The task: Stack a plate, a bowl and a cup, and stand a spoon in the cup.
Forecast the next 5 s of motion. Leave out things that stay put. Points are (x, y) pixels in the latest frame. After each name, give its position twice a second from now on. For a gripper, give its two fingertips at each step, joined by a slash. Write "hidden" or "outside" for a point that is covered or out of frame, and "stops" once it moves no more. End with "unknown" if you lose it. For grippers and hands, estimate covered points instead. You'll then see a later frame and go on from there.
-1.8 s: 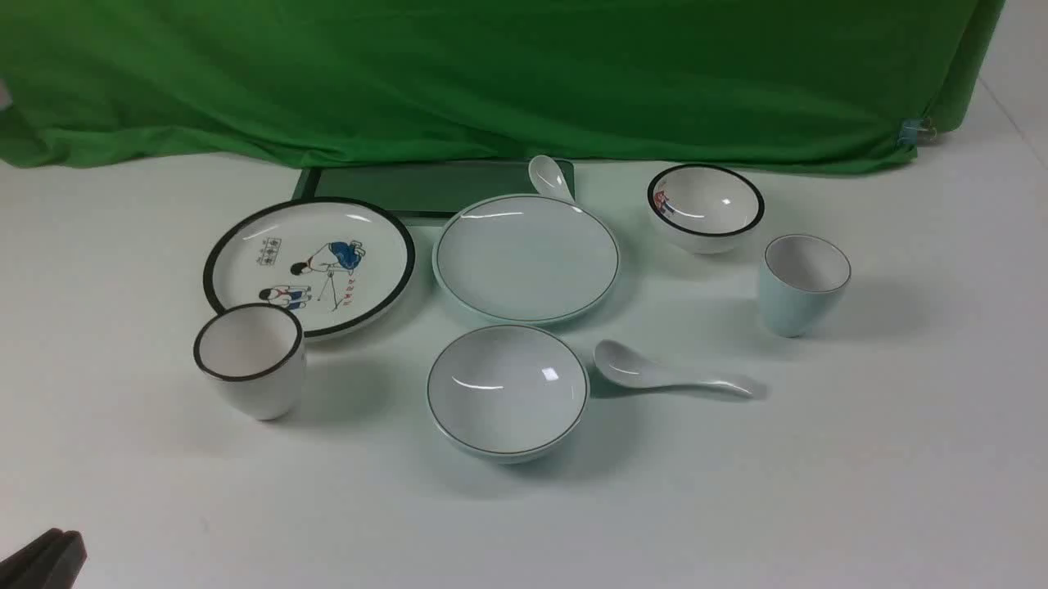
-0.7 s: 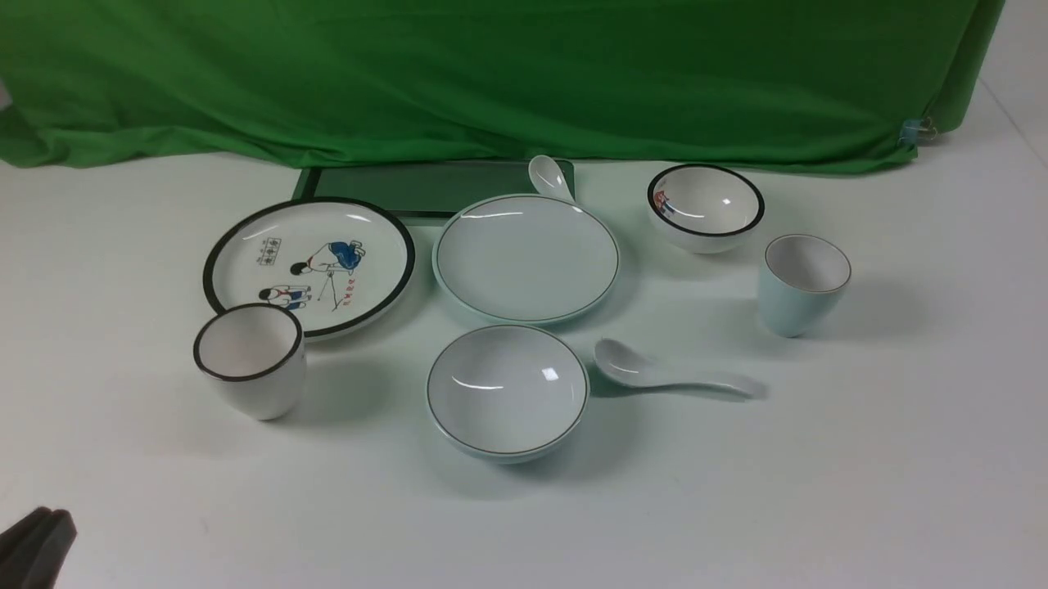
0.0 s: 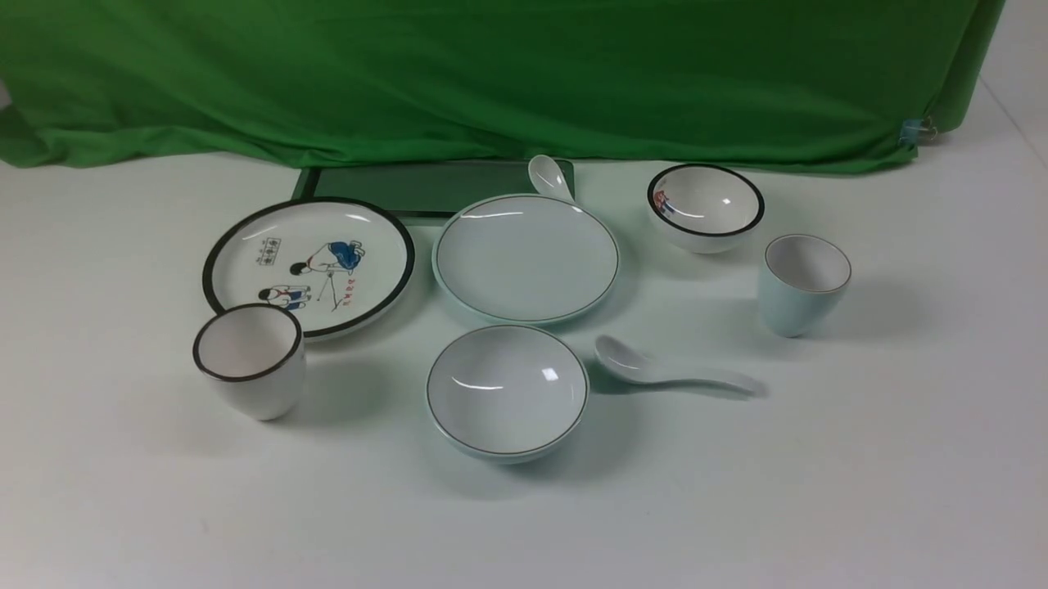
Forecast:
pale blue bowl: (508, 393) (508, 393) (508, 393) (521, 393) (533, 296) (530, 240) stops
pale blue cup: (802, 285) (802, 285) (802, 285) (802, 285) (802, 285) (802, 285) (802, 285) (799, 286) (643, 227) (540, 201) (541, 223)
robot's left gripper: outside (130, 176)/(132, 176) (427, 304)/(459, 320) (460, 372)/(476, 382) (487, 221)/(491, 221) (480, 217)/(489, 220) (420, 69)/(468, 87) outside (111, 358)/(111, 359) (163, 417)/(164, 417) (171, 397)/(172, 397)
robot's right gripper: outside outside (890, 451)/(892, 450) (878, 451)/(881, 449) (861, 420)/(865, 416) (852, 411)/(877, 399) (816, 238)/(860, 229) (809, 277)/(836, 268) (688, 157)/(697, 152) (565, 194)/(573, 190) (565, 207)/(573, 203)

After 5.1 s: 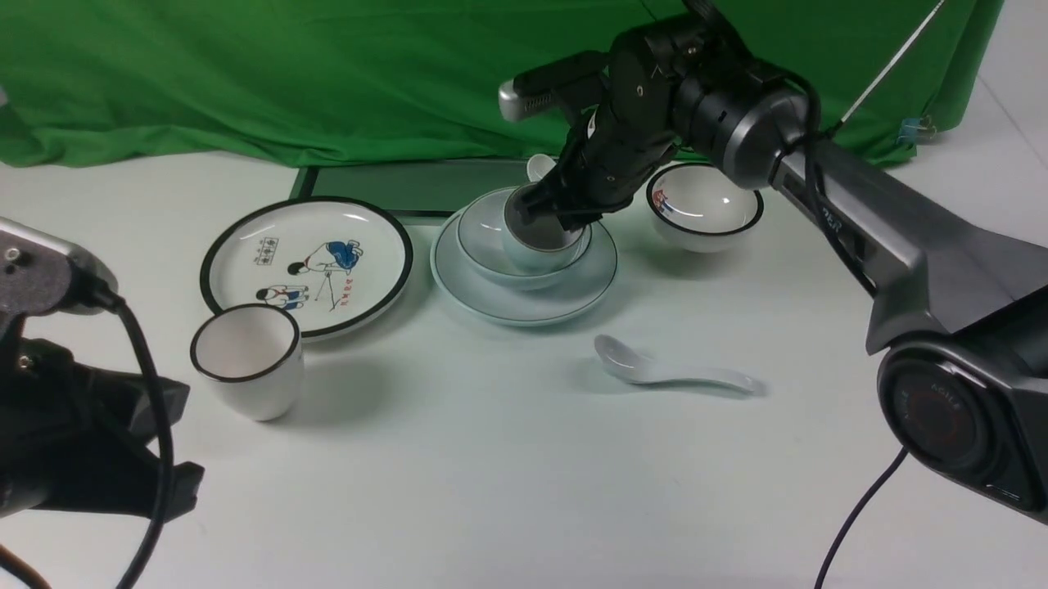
pale blue ceramic spoon: (673, 371) (673, 371) (666, 366) (660, 361) (654, 354) (645, 349) (661, 330) (477, 85) (508, 119) (531, 162) (535, 173)
robot's left gripper: (172, 396)/(172, 396) (174, 388)/(175, 389) (175, 401)/(176, 402) (164, 389)/(165, 390) (164, 386)/(165, 386) (167, 380)/(168, 381) (165, 377)/(167, 377) (168, 362)/(169, 363) (174, 379)/(175, 380) (175, 374)/(177, 374) outside
robot's right gripper: (566, 217)/(574, 213) (551, 221)/(571, 212) (647, 271)/(689, 247) (719, 379)/(725, 375) (695, 336)/(731, 336) (632, 324)/(672, 330) (637, 292)/(645, 290) (472, 75)/(481, 70) (496, 99)/(504, 94) (512, 124)/(539, 105) outside

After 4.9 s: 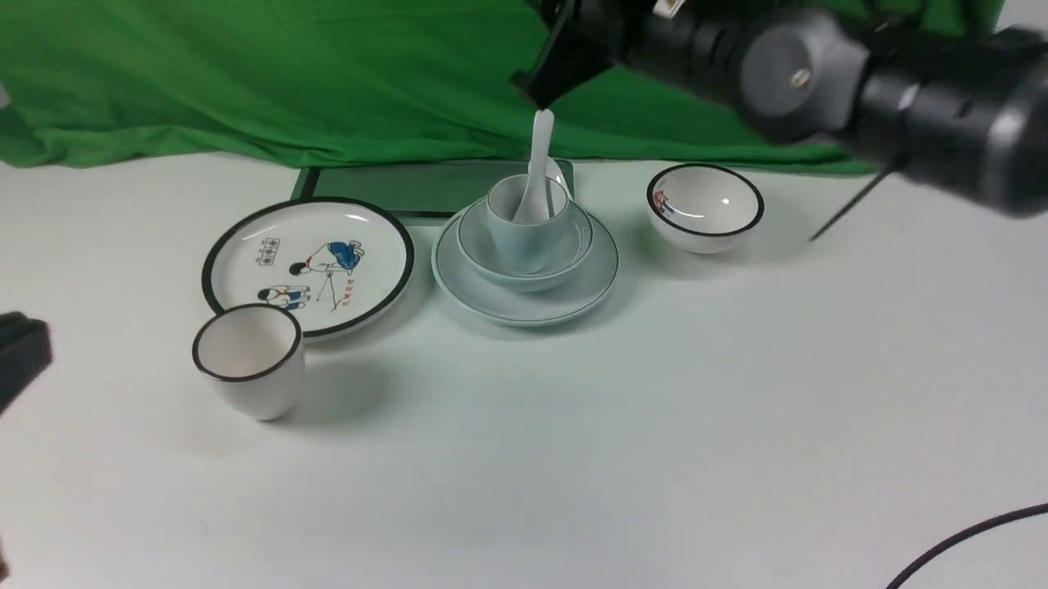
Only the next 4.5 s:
robot's left gripper: (32, 337)/(34, 338) outside (5, 431)/(7, 432) (6, 432)/(8, 433) (8, 434)/(10, 435) (9, 433)/(11, 434) (12, 434)/(14, 435) (33, 530)/(36, 530) (52, 538)/(54, 538) (52, 538)/(54, 538)
robot's right gripper: outside (874, 76)/(876, 74) (948, 408)/(951, 406) (928, 512)/(938, 501) outside outside outside outside stops

